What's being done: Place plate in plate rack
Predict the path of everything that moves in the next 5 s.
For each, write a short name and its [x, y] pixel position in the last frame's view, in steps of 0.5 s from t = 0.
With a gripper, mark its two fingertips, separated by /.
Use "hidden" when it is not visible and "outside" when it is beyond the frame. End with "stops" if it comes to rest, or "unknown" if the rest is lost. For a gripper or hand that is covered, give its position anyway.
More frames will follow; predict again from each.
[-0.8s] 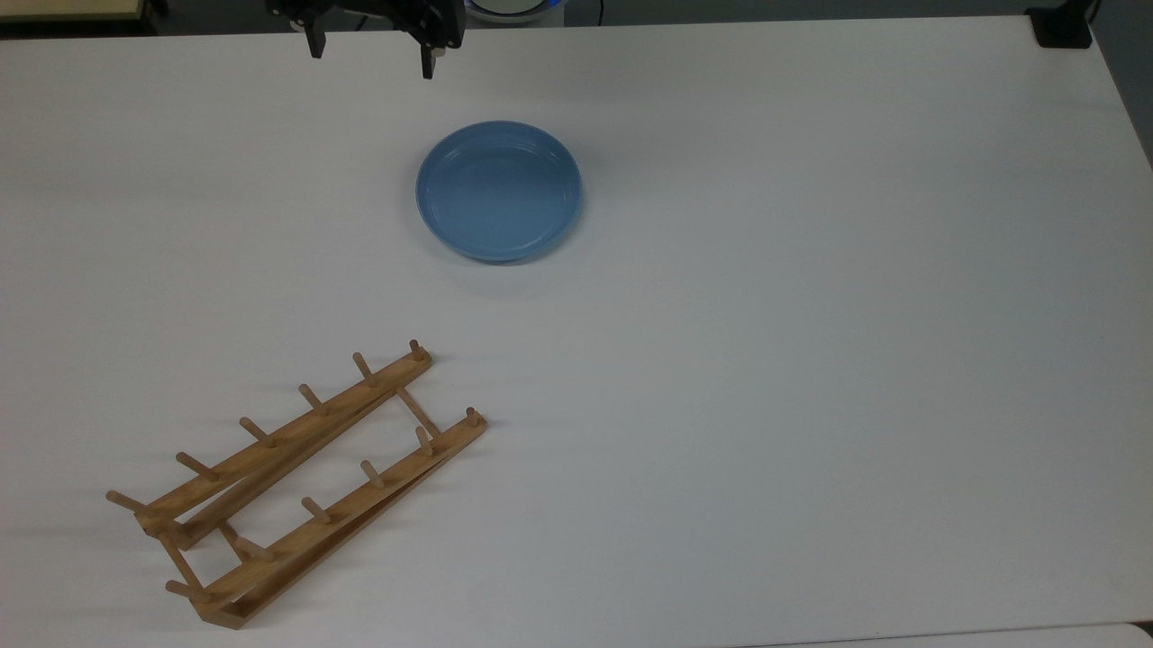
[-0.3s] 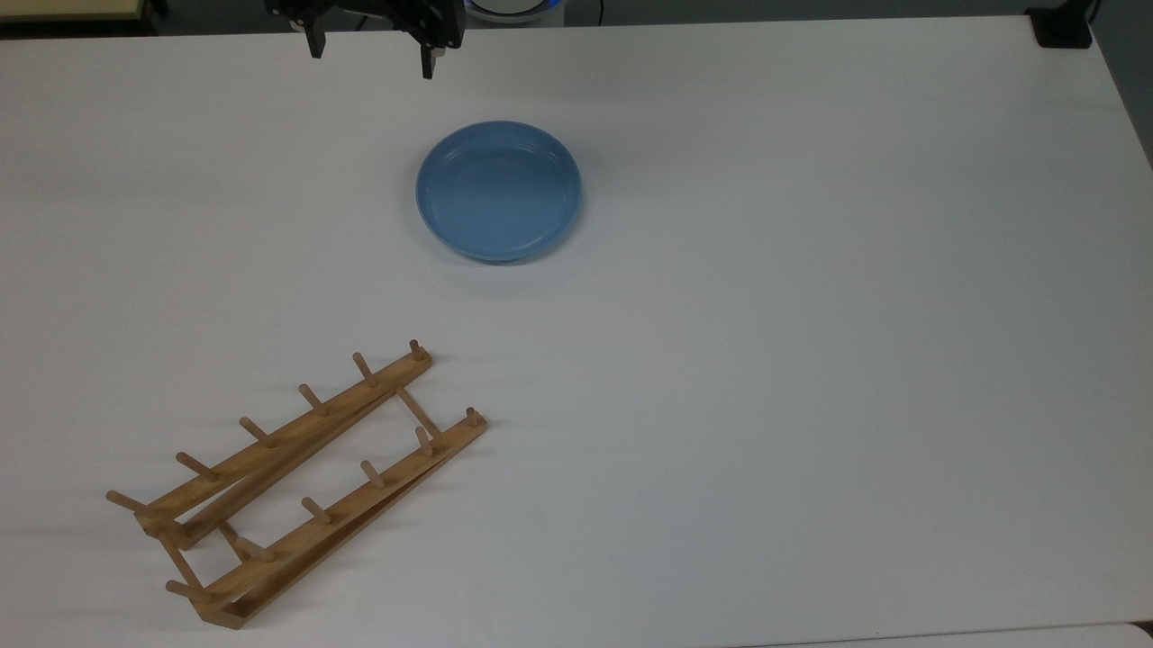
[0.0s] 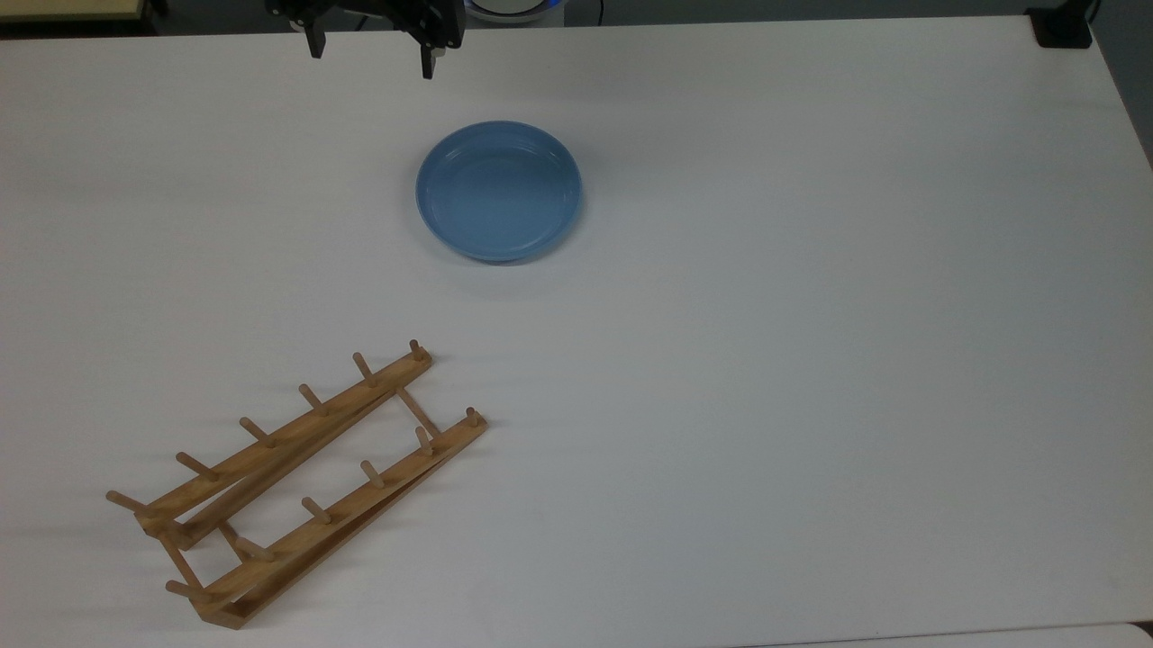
blue plate: [499, 191] [499, 191] [499, 191] [499, 191] [499, 191] [500, 191] [495, 206] [454, 247] [405, 311] [342, 362] [304, 392]
gripper: [325, 55]/[425, 73] [325, 55]/[425, 73] [333, 73]/[431, 91] [369, 143]/[460, 149] [389, 205]/[455, 196] [422, 214]/[441, 210] [418, 224]/[425, 223] [362, 239]/[367, 239] [295, 264]/[301, 265] [232, 290]/[237, 292] [202, 306]/[207, 309]

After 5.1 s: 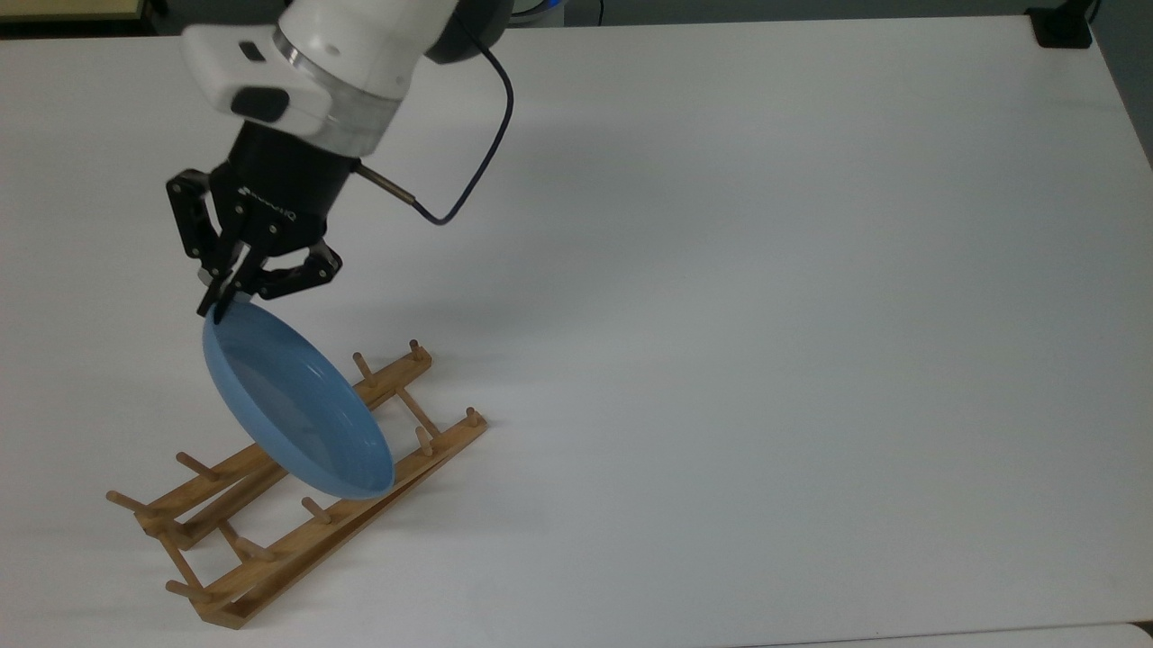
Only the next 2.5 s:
blue plate: [299, 396] [331, 407] [355, 415] stops
gripper: [207, 311]/[212, 314] [239, 332]/[245, 335] [263, 343]/[285, 354] [250, 316]/[346, 363] [328, 264]/[424, 312] [403, 153]/[500, 179]

